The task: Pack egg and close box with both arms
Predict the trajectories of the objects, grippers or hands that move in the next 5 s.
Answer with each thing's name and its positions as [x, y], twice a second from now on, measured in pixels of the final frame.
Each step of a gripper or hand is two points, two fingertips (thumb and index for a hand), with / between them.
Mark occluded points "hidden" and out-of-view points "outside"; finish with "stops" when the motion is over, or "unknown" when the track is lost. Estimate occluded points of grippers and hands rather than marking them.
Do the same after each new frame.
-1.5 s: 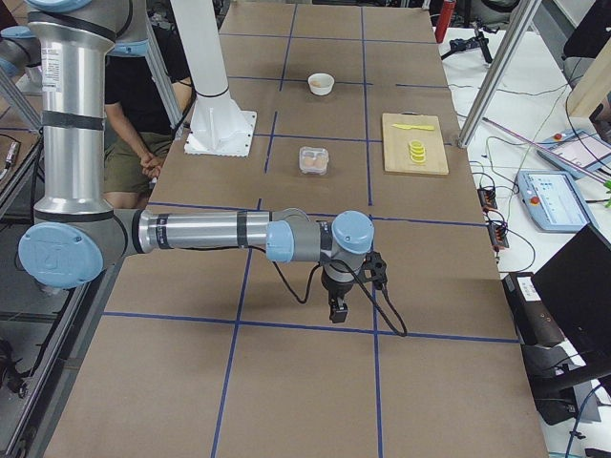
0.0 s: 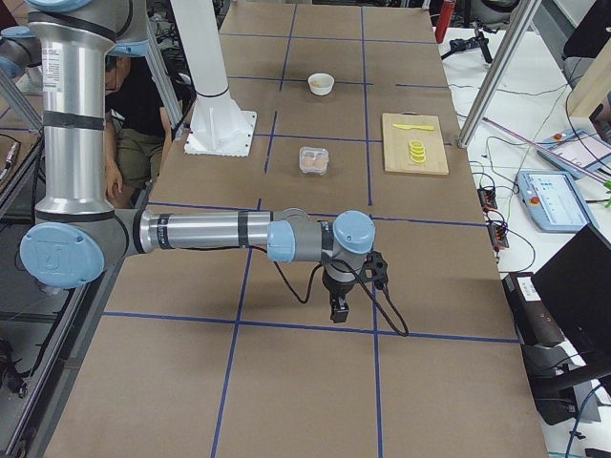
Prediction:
hand on the left: [121, 190]/[114, 197] [129, 188]/[124, 196] [138, 185]/[134, 195] [144, 179]/[143, 189] [148, 173]/[149, 180] stops
robot's left gripper: outside/[337, 3] outside/[338, 3] [342, 0]/[338, 5] [342, 19]/[333, 22] [336, 47]/[324, 49] [328, 69]/[314, 70] [316, 80]/[307, 79] [316, 82]/[306, 82] [321, 84]/[311, 84] stops

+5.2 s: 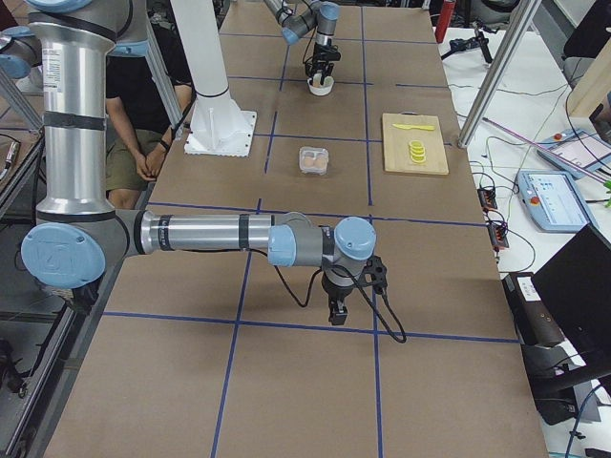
brown egg: [321, 86] [320, 85] [320, 84] [320, 83] [322, 81] [329, 75] [335, 70] [329, 91] [324, 112] [319, 126] [314, 136]
robot's left gripper: [320, 87]/[310, 88] [321, 88]/[311, 88] [322, 88]/[312, 89] [321, 88]/[313, 89] [322, 87]/[314, 87] [326, 81]/[318, 82] [337, 73]/[329, 76] [333, 92]/[328, 95] [319, 125]/[317, 128] [309, 143]/[308, 146] [307, 147]/[305, 150]

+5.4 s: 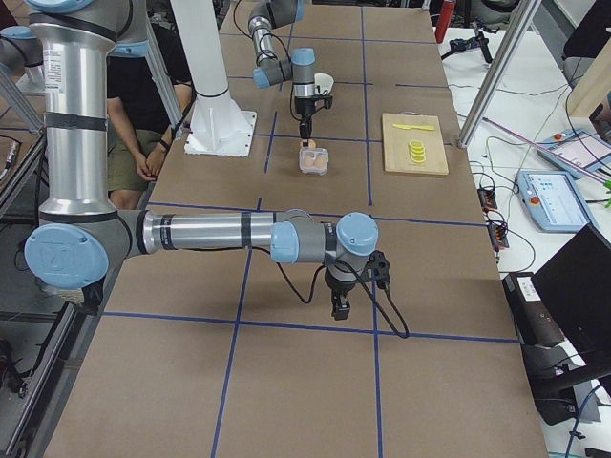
robot's left gripper: [307, 147]/[306, 150] [310, 147]/[308, 151] [311, 146]/[309, 150] [329, 126]/[325, 131] [354, 95]/[349, 101] [363, 85]/[358, 91] [368, 79]/[363, 85] [368, 63]/[362, 69] [366, 33]/[357, 42] [360, 2]/[352, 10] [347, 0]/[342, 9]
robot's right gripper: [331, 282]/[336, 314] [331, 282]/[336, 313] [331, 278]/[337, 309] [335, 248]/[335, 278] [332, 211]/[329, 235] [329, 160]/[324, 181] [329, 134]/[324, 154] [332, 150]/[325, 171] [334, 203]/[331, 229] [334, 280]/[337, 313] [328, 312]/[331, 347]

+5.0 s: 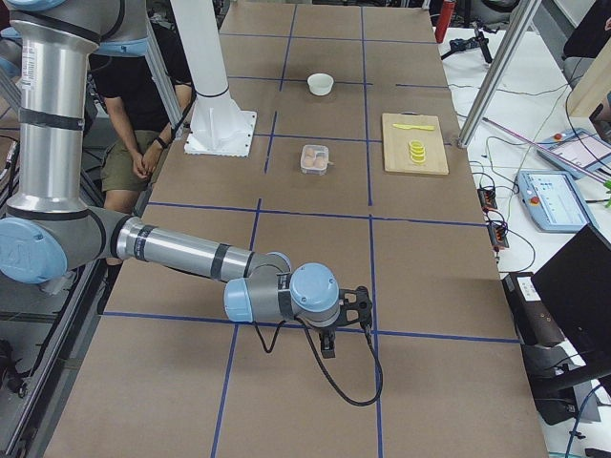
robot's left gripper: [347, 0]/[342, 9] [349, 1]/[344, 9] [348, 1]/[343, 10] [342, 2]/[338, 10] [340, 2]/[337, 10] [341, 2]/[337, 10] [340, 1]/[337, 9] outside/[337, 6] outside/[337, 4] outside/[335, 1] outside
robot's right gripper: [328, 312]/[331, 347] [331, 312]/[335, 347] [336, 308]/[340, 343] [334, 303]/[338, 338] [332, 301]/[335, 335] [334, 295]/[337, 328] [332, 275]/[336, 308] [324, 267]/[328, 299] stops

